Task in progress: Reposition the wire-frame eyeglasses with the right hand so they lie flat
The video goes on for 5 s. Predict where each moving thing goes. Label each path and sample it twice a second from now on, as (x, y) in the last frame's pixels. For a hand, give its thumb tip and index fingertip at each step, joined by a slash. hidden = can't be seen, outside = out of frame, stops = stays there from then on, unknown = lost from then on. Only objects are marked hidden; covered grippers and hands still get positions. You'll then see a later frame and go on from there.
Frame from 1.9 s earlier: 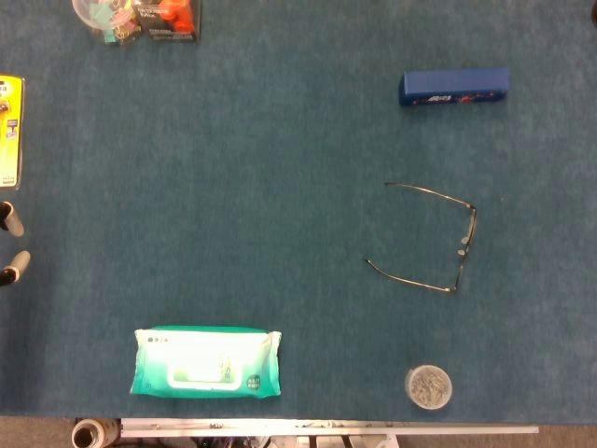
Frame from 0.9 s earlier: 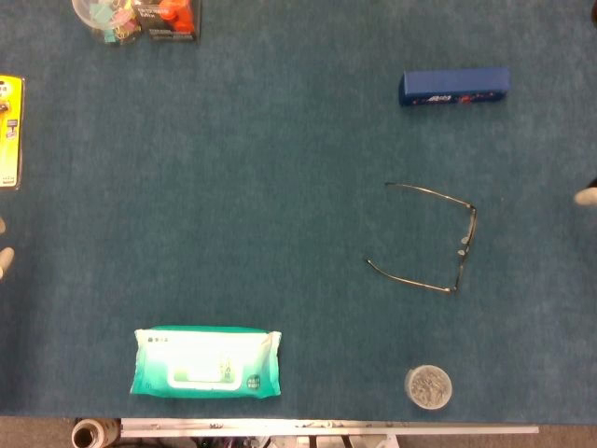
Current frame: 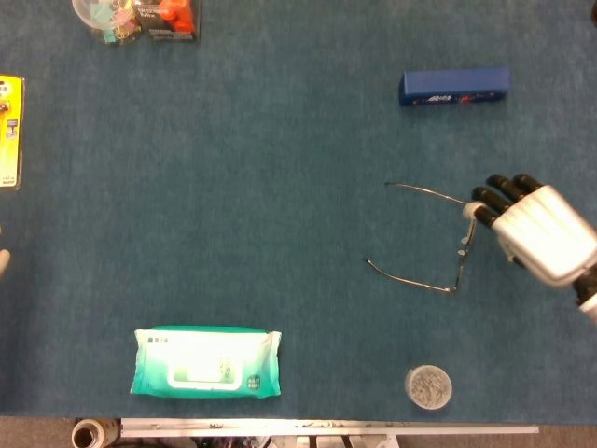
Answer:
wire-frame eyeglasses: (434, 239) (434, 239) (434, 239) (443, 236) (467, 240) (484, 260) (479, 305) stops
right robot hand: (501, 238)/(466, 214) (477, 252)/(448, 233) (481, 245)/(464, 236) (488, 249)/(472, 242) (493, 269)/(477, 258) (488, 291)/(471, 284) (484, 306)/(466, 300) (486, 302)/(464, 292) (494, 296)/(464, 275) (526, 287)/(486, 251) (553, 290)/(512, 231)

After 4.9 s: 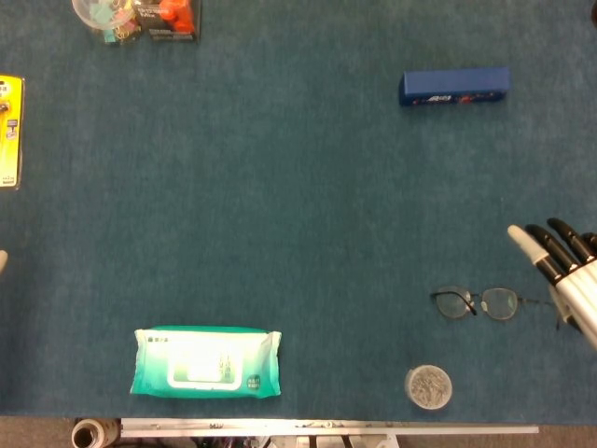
right robot hand: (552, 287)/(510, 229) (556, 301)/(519, 242) (545, 299)/(508, 242) (532, 298)/(495, 243) (515, 299)/(476, 247) (507, 301)/(467, 251) (504, 302)/(464, 252) (514, 297)/(475, 245) (522, 294)/(484, 239) (515, 297)/(478, 239) (508, 299)/(471, 242)

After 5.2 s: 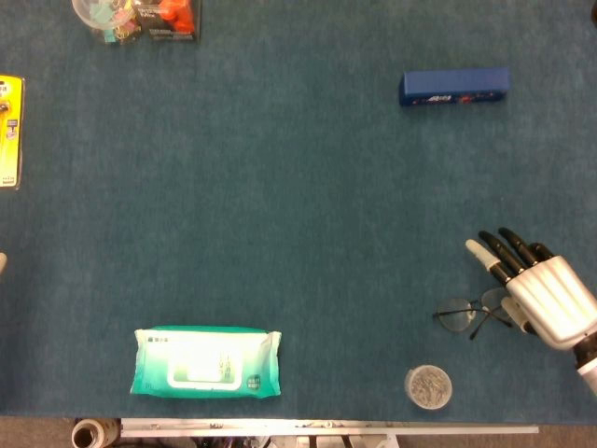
wire-frame eyeglasses: (477, 311) (482, 310) (486, 310) (486, 310) (486, 310) (486, 310) (486, 310) (486, 310) (488, 312) (492, 313) (493, 313)
right robot hand: (505, 301)/(468, 243) (501, 301)/(465, 245) (508, 297)/(471, 240) (515, 289)/(481, 227) (486, 299)/(447, 241) (489, 299)/(448, 242) (498, 298)/(459, 241) (498, 299)/(460, 242) (496, 302)/(458, 246) (498, 303)/(459, 246) (521, 282)/(490, 219)

